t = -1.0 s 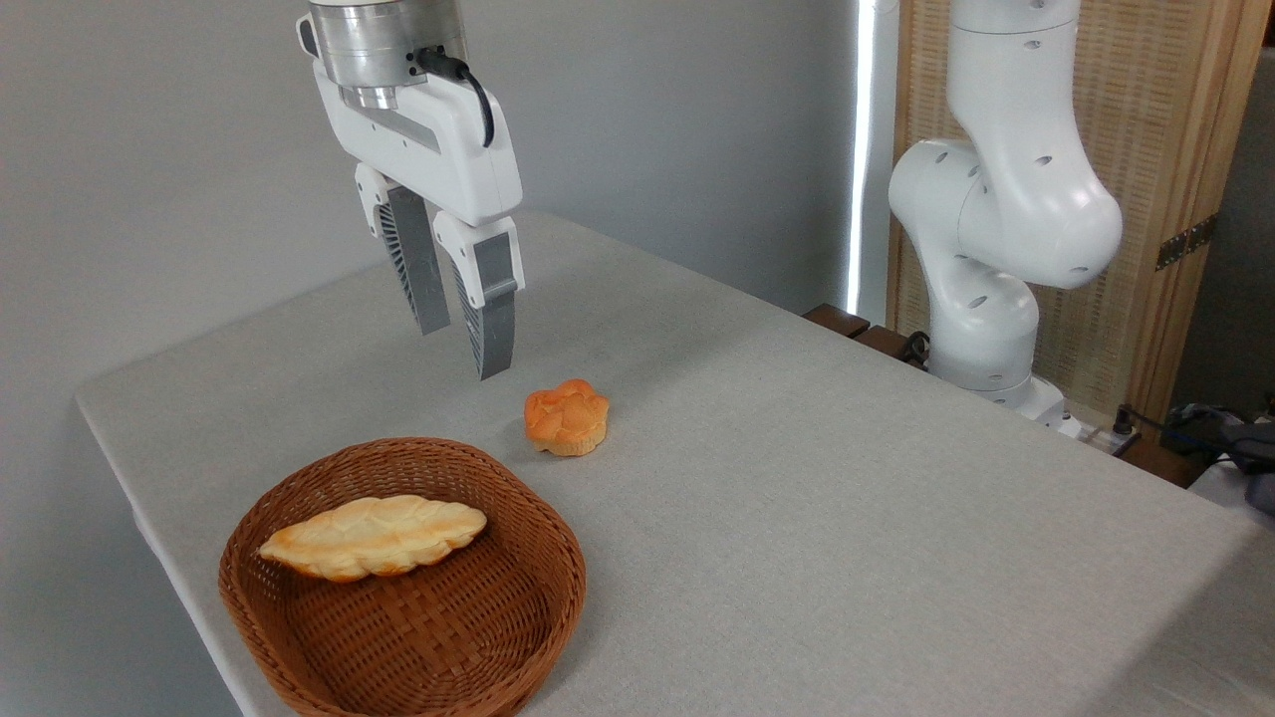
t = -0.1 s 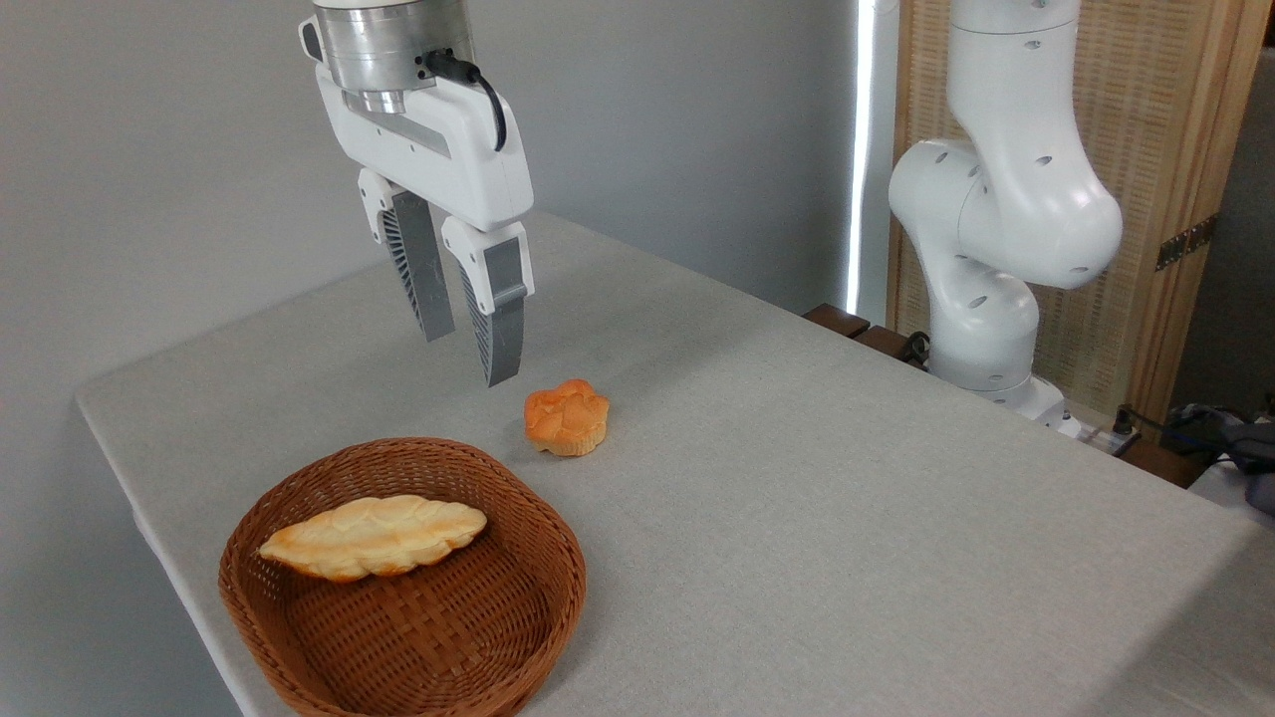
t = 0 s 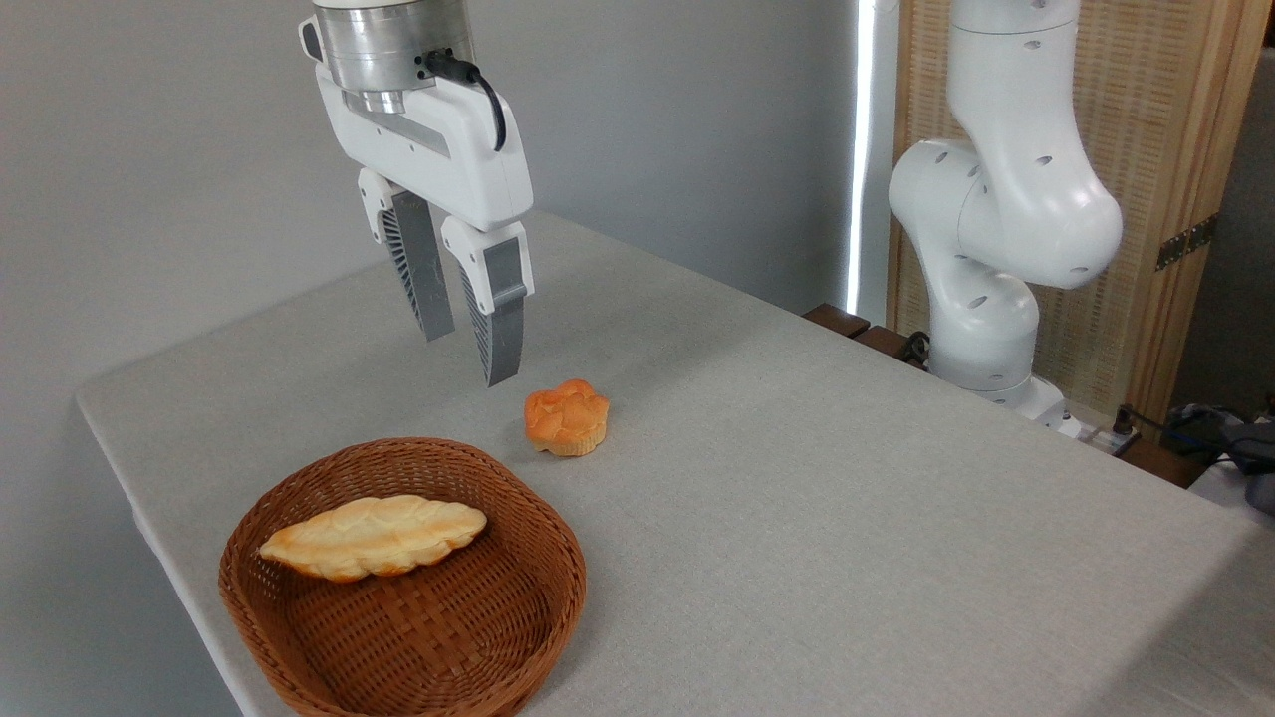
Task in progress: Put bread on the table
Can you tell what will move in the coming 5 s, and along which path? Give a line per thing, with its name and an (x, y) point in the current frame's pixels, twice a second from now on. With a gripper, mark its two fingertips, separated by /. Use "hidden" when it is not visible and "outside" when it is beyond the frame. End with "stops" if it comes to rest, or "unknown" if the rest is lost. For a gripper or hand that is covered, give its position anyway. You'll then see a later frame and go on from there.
long pale yellow bread: (373, 538) (373, 538) (373, 538) (373, 538) (373, 538) (372, 538) (371, 538) (369, 532) (363, 503) (444, 435) (533, 402)
white gripper with gray fingers: (440, 337)/(502, 380) (440, 337)/(502, 380) (373, 356)/(424, 408) (381, 414)/(411, 468) (389, 471)/(398, 528) (394, 509)/(391, 562) (393, 517)/(392, 557) (392, 518)/(391, 547) (388, 488)/(387, 516) (463, 417)/(474, 444) (544, 383)/(566, 410)

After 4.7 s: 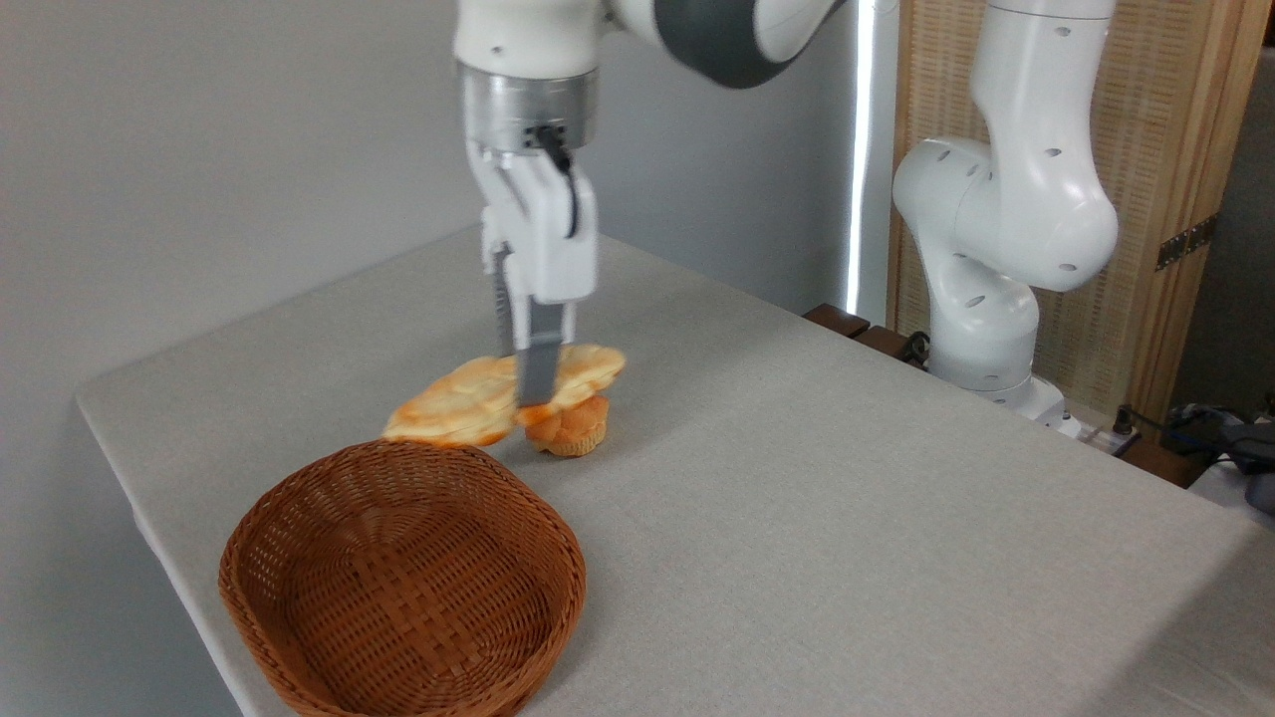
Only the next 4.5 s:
long pale yellow bread: (500, 396) (554, 406) (609, 415) (663, 424) (693, 458) stops
white gripper with gray fingers: (514, 378)/(534, 404) (564, 386)/(588, 414) (615, 394)/(641, 424) (665, 402)/(695, 434) (655, 386)/(703, 440) (562, 361)/(619, 412) (468, 335)/(536, 384) (430, 327)/(500, 374) stops

